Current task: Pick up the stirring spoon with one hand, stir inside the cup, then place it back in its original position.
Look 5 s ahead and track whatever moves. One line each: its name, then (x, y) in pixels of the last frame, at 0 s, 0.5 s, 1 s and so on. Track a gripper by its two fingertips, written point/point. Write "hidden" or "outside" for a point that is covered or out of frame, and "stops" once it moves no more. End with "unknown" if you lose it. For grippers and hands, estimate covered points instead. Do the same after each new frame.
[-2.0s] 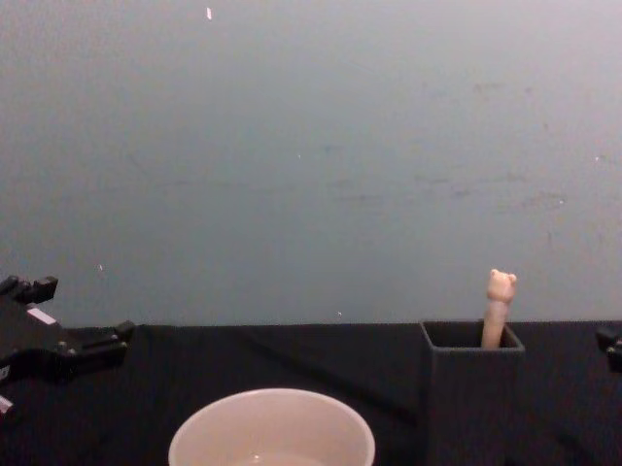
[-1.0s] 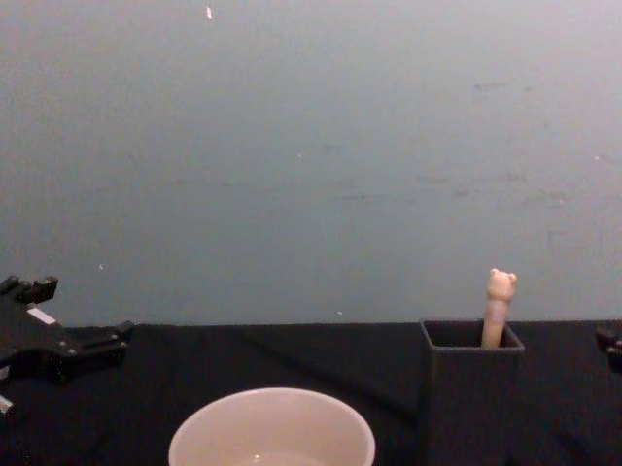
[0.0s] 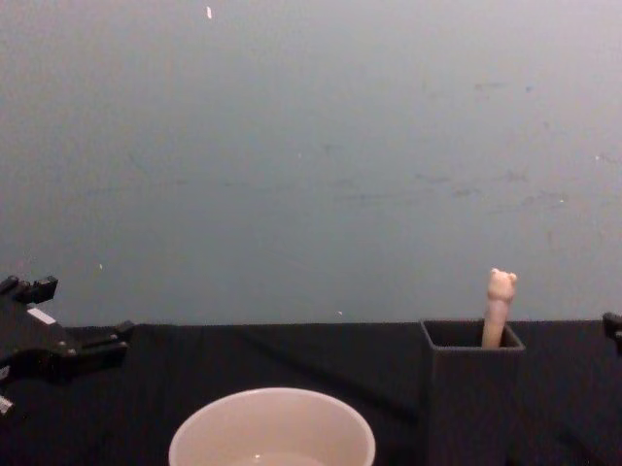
robot's right gripper: (614, 323)/outside (607, 320)/outside (544, 335)/(599, 291) (496, 318)/(552, 288) (476, 305)/(532, 282) (470, 302)/(526, 285) (470, 303)/(525, 286) (470, 302)/(525, 285) (480, 298)/(514, 287) (494, 295)/(506, 291) (494, 295)/(506, 291)

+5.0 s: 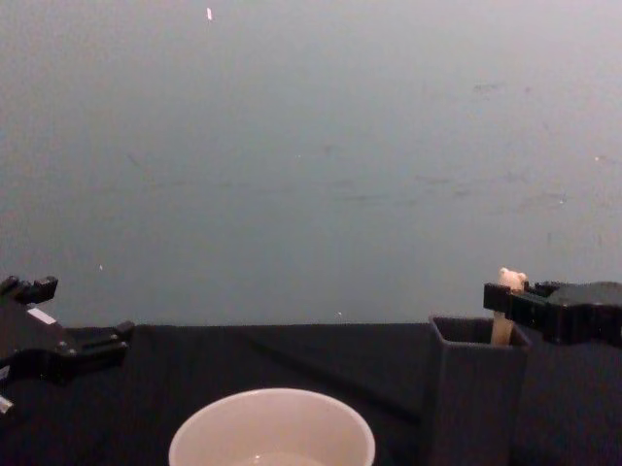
spoon with bear-shaped handle: (496, 369) (501, 302) (507, 235) (470, 190) (398, 231) (341, 306) (301, 368) (253, 390) (266, 370) (322, 375) (311, 374)
robot's right gripper: (494, 295)/(506, 291) (502, 260)/(514, 259) (528, 149)/(539, 152) (503, 93)/(514, 99) (407, 140)/(419, 141) (338, 225)/(350, 221) (292, 304)/(305, 293) (236, 316)/(250, 305) (252, 295)/(266, 286) (307, 300)/(320, 290) (281, 329)/(293, 317)

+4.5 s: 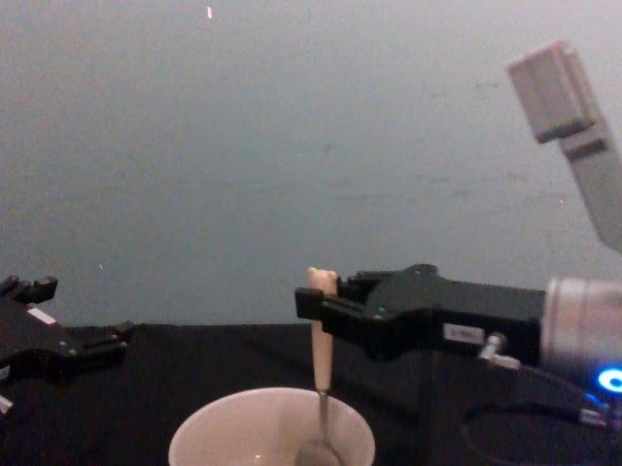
spoon with bear-shaped handle: (322, 375) (311, 374) (299, 373) (290, 378) (287, 401) (274, 389) (262, 380) (256, 390) (250, 401) (278, 368) (313, 379)
robot's right gripper: (307, 300)/(320, 290) (281, 329)/(293, 317) (230, 315)/(244, 305) (289, 305)/(302, 295) (300, 335)/(312, 322) (244, 320)/(258, 309) (296, 296)/(310, 288) (301, 326)/(314, 315) (235, 329)/(250, 317) (262, 295)/(277, 286) (300, 304)/(313, 294)

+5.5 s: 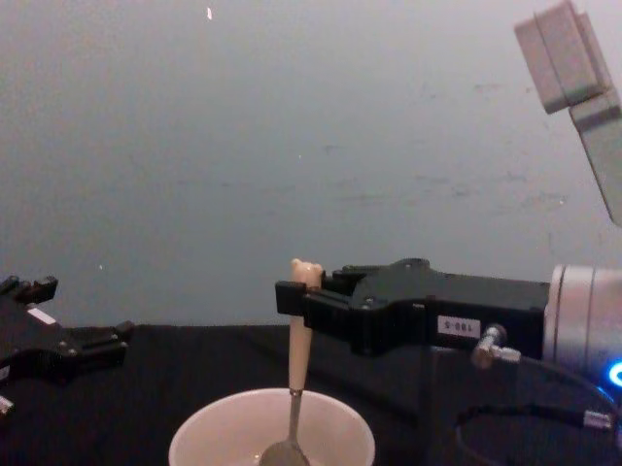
spoon with bear-shaped handle: (297, 372) (319, 327) (405, 224) (473, 206) (496, 229) (491, 280) (485, 325) (479, 365) (479, 375) stops
robot's right gripper: (286, 294)/(300, 285) (316, 240)/(330, 235) (422, 140)/(435, 142) (503, 105)/(515, 109) (528, 141)/(539, 143) (507, 199)/(519, 199) (488, 253)/(500, 252) (481, 295)/(493, 293) (481, 303)/(493, 301) (479, 303)/(494, 300) (463, 305)/(504, 297)

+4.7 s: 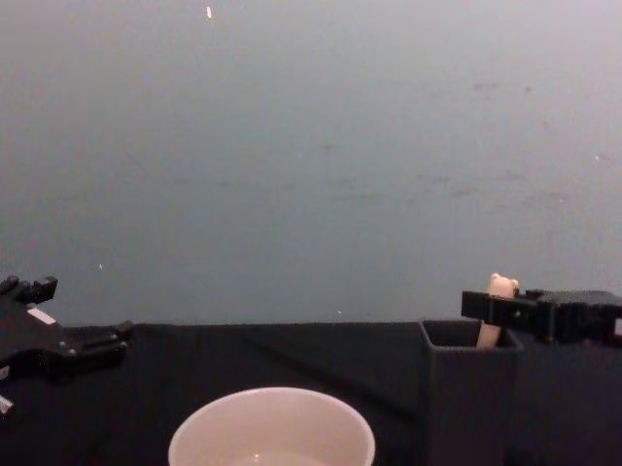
robot's right gripper: (472, 304)/(497, 299) (459, 306)/(510, 296) (481, 223)/(543, 218) (536, 235)/(615, 217) (540, 346)/(616, 322) stops

